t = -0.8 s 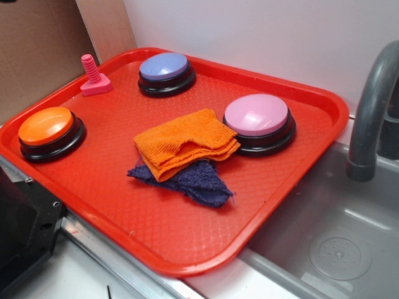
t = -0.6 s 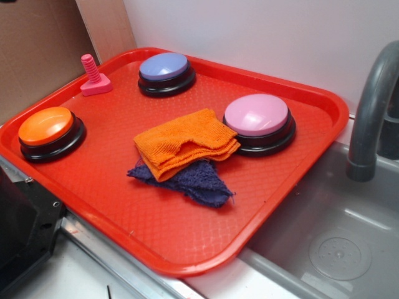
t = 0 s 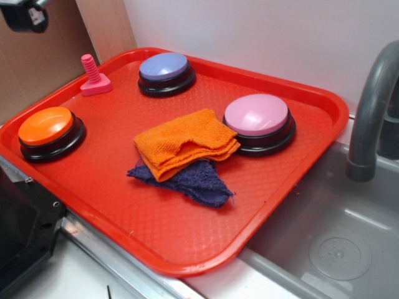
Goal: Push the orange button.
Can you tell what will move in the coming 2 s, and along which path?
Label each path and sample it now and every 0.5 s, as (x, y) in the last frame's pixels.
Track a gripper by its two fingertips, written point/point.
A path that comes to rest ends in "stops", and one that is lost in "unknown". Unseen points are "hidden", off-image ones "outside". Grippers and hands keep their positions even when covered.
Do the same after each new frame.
robot's right gripper: outside/(38, 31) outside/(41, 74) (10, 103)/(53, 105) (30, 119)/(70, 120) (37, 118)/(74, 121)

